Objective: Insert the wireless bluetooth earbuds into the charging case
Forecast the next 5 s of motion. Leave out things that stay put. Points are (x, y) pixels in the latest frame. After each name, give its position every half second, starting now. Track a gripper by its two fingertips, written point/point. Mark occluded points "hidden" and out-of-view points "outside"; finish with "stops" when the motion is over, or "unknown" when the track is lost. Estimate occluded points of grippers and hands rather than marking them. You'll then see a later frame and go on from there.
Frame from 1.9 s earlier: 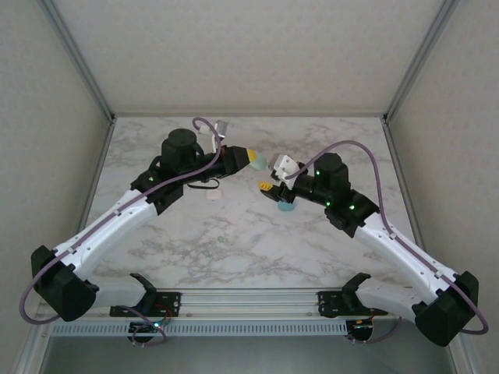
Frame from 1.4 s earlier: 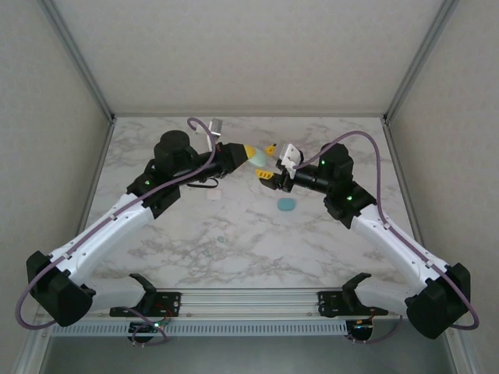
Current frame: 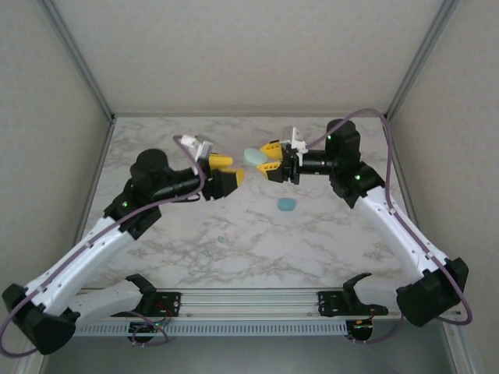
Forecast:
mint green charging case: (256, 157) (253, 162) (250, 167) (249, 168) (249, 168) (249, 168) (249, 168) (250, 168) (249, 169) (247, 167) (244, 163)
robot's left gripper: (231, 160)/(242, 170) (236, 163)/(246, 181) (244, 167)/(250, 184) (247, 166)/(251, 178) (247, 167)/(251, 179) (247, 166)/(251, 178) (247, 167)/(250, 177) stops
robot's right gripper: (258, 169)/(259, 157) (256, 178)/(254, 168) (255, 178)/(253, 167) (254, 178)/(253, 167) (254, 179)/(253, 168) (254, 179)/(253, 168) (254, 179)/(253, 168) (255, 179)/(253, 168) (255, 181)/(254, 167) (256, 177)/(255, 161) (254, 161)/(258, 146)

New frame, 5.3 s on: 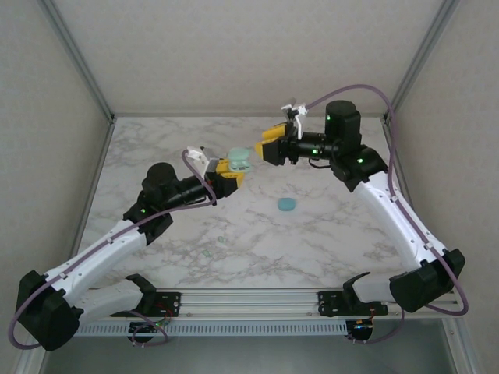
mint green charging case: (239, 160) (189, 152) (171, 161) (171, 161) (171, 161) (172, 161) (176, 160) (191, 161) (206, 162) (219, 163) (224, 163)
mint green earbud: (221, 239) (221, 239) (221, 239) (221, 239) (221, 239) (221, 239) (222, 240) (229, 214) (236, 188) (240, 167) (236, 166)
robot's left gripper: (236, 164)/(241, 171) (188, 157)/(195, 161) (170, 166)/(178, 171) (169, 166)/(177, 171) (170, 166)/(178, 171) (171, 166)/(179, 171) (174, 165)/(182, 170) (184, 163)/(192, 167) (197, 164)/(204, 169) (218, 169)/(224, 175) (222, 168)/(228, 176)
robot's right gripper: (255, 148)/(262, 137) (248, 184)/(256, 184) (217, 231)/(225, 228) (213, 238)/(221, 234) (215, 241)/(222, 237) (217, 241)/(223, 238) (219, 241)/(223, 239) (230, 191)/(233, 193) (235, 177)/(236, 179) (237, 161)/(238, 163) (233, 162)/(235, 163)

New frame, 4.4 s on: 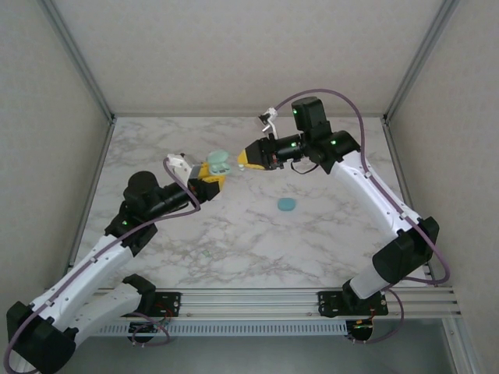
mint green charging case: (218, 163) (223, 163) (225, 163) (226, 163) (226, 163) (211, 157) (190, 154) (176, 153) (175, 151) (178, 152) (181, 151)
mint green earbud: (241, 168) (237, 167) (234, 166) (234, 166) (233, 167) (218, 161) (198, 157) (185, 155) (184, 154) (186, 155) (189, 154)
robot's left gripper: (215, 167)/(222, 174) (221, 168)/(227, 176) (223, 167)/(229, 174) (224, 166)/(229, 174) (224, 166)/(229, 174) (215, 161)/(222, 167) (185, 160)/(194, 166) (169, 155)/(178, 162) (172, 157)/(181, 163) (174, 157)/(183, 163) (179, 157)/(188, 163)
robot's right gripper: (239, 162)/(240, 164) (233, 162)/(235, 163) (232, 161)/(234, 162) (230, 162)/(233, 163) (231, 159)/(237, 161) (242, 155)/(251, 156) (233, 220)/(243, 220) (201, 248)/(209, 244) (202, 254)/(209, 248) (200, 257)/(206, 251) (202, 256)/(207, 252)

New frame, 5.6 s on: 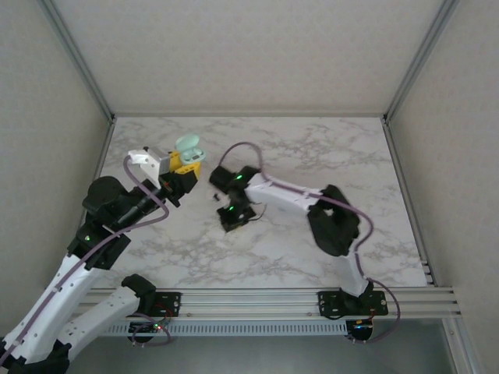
mint green charging case: (189, 150) (212, 147) (225, 148) (232, 152) (236, 155) (239, 158) stops
mint green earbud: (197, 153) (218, 151) (232, 152) (238, 156) (241, 161) (244, 164) hidden hidden hidden hidden hidden
mint green earbud: hidden hidden (278, 161) (261, 159) (247, 161) (235, 163) stops
robot's left gripper: (187, 154)/(195, 161) (209, 153)/(217, 158) (223, 153)/(230, 159) (228, 157)/(235, 163) (234, 161)/(240, 168) stops
robot's right gripper: (226, 231)/(230, 230) (259, 190)/(263, 190) (275, 164)/(279, 165) (262, 154)/(265, 155) (234, 155)/(237, 156) (231, 156)/(235, 157) (232, 159)/(235, 160) (230, 159)/(234, 160) (229, 158)/(233, 160) (230, 158)/(236, 159) (229, 153)/(235, 154)

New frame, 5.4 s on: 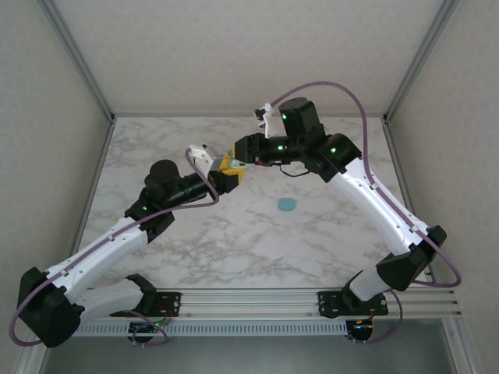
mint green earbud: (235, 162) (236, 163) (237, 164) (238, 168) (237, 171) (236, 172) hidden hidden hidden (232, 164) (232, 164)
robot's left gripper: (236, 160)/(242, 168) (236, 161)/(242, 168) (237, 162)/(243, 169) (238, 165)/(243, 173) (239, 170)/(244, 178) (239, 172)/(244, 180) (238, 172)/(244, 180) (238, 172)/(243, 180) (236, 170)/(242, 178) (233, 163)/(240, 171) (232, 162)/(239, 170)
robot's right gripper: (231, 153)/(238, 155) (235, 157)/(244, 155) (243, 168)/(249, 158) (247, 176)/(248, 164) (242, 175)/(242, 161) (239, 178)/(239, 166) (239, 182)/(238, 171) (238, 181)/(237, 172) (235, 176)/(235, 171) (233, 166)/(235, 162) (234, 154)/(237, 152)

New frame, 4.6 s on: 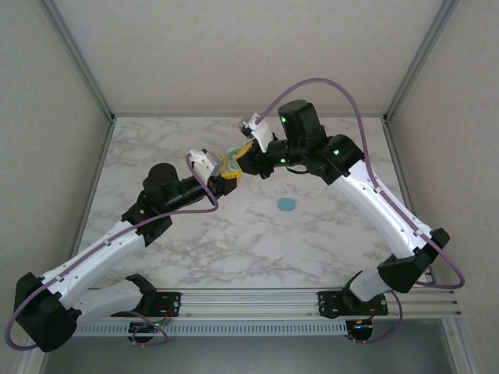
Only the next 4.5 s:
robot's right gripper: (233, 162)/(236, 158) (234, 155)/(237, 154) (234, 162)/(237, 161) (233, 164)/(236, 163) (229, 165)/(233, 164) (229, 164)/(235, 163) (230, 163)/(236, 162) (230, 162)/(238, 162) (236, 154)/(243, 153) (255, 131)/(266, 133)

